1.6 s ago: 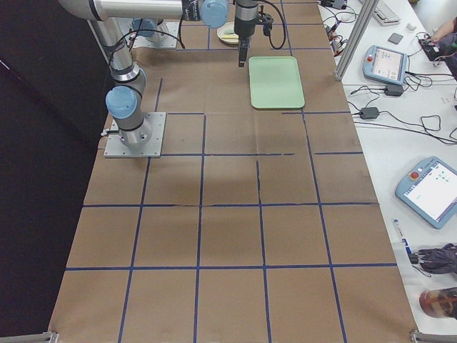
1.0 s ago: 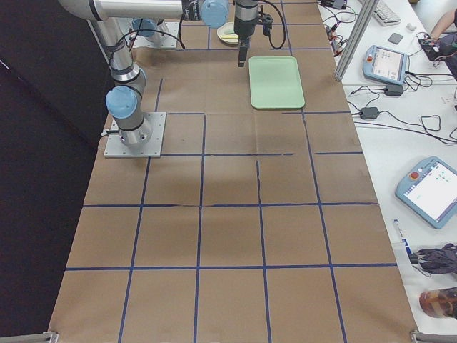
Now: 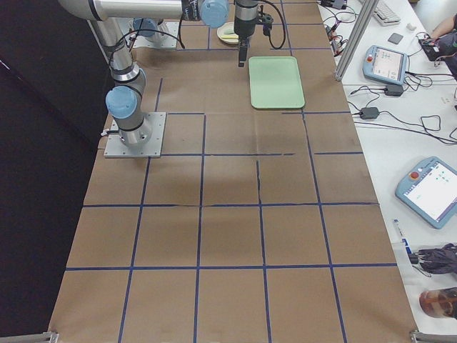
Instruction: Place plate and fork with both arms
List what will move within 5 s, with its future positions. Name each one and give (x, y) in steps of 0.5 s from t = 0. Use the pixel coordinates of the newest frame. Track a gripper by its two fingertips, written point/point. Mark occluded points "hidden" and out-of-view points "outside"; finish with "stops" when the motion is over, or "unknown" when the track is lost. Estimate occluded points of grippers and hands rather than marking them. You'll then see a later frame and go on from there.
cream round plate: (233, 33) (233, 33) (233, 33) (233, 33) (233, 33) (233, 33) (233, 33) (233, 33) (234, 33) (246, 39) (258, 44)
yellow plastic fork: (233, 37) (233, 37) (233, 37) (233, 37) (233, 37) (233, 37) (233, 37) (233, 37) (233, 37) (245, 44) (257, 50)
pale green spoon: (236, 31) (236, 31) (236, 31) (236, 31) (236, 31) (236, 31) (236, 31) (236, 31) (237, 32) (248, 37) (259, 43)
robot's left gripper: outside/(236, 5) outside/(236, 4) outside/(236, 3) (234, 4)/(233, 10) (232, 14)/(232, 19) (233, 18)/(233, 23) (233, 21)/(233, 25) (233, 24)/(233, 25) (233, 24)/(233, 24) (240, 26)/(240, 26) (253, 34)/(253, 34)

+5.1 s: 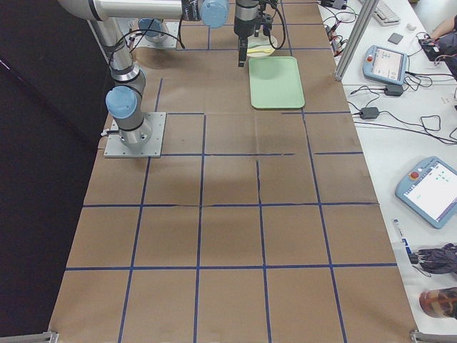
cream round plate: (259, 45) (270, 62) (274, 70) (275, 73) stops
yellow plastic fork: (258, 51) (269, 67) (274, 75) (274, 78) stops
pale green spoon: (261, 44) (272, 61) (276, 69) (277, 72) stops
robot's left gripper: (255, 36)/(255, 36) (269, 53)/(269, 53) (274, 61)/(275, 61) (274, 61)/(274, 62) (273, 64)/(273, 64) (272, 59)/(273, 63) (264, 32)/(264, 39) (242, 7)/(241, 15) outside/(232, 5) stops
robot's right gripper: (241, 52)/(241, 66) (241, 52)/(241, 66) (241, 52)/(241, 66) (241, 52)/(241, 67) (241, 53)/(241, 67) (241, 53)/(241, 67) (243, 52)/(243, 66) (249, 50)/(249, 64) (263, 45)/(264, 58) (272, 40)/(273, 53) (277, 51)/(277, 62)

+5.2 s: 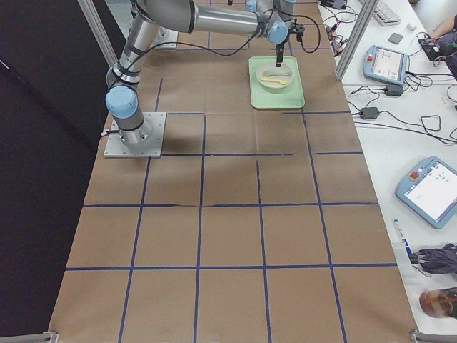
robot's right gripper: (278, 55)/(278, 67) (277, 67)/(278, 76) (276, 72)/(276, 78) (274, 74)/(274, 79) (273, 77)/(273, 81) (273, 78)/(273, 83) (273, 79)/(273, 82) (274, 79)/(273, 81) (275, 74)/(275, 75) (273, 69)/(273, 71) (275, 84)/(275, 87)

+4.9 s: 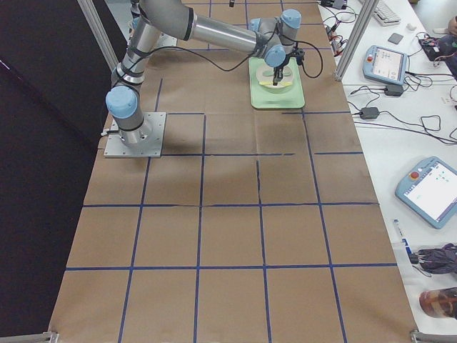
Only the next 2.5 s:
yellow plastic fork: (276, 84) (277, 92) (278, 98) stops
robot's right gripper: (274, 82)/(274, 84) (277, 94)/(277, 97) (277, 97)/(278, 100) (279, 85)/(280, 97) (269, 69)/(271, 83) (248, 62)/(249, 76)

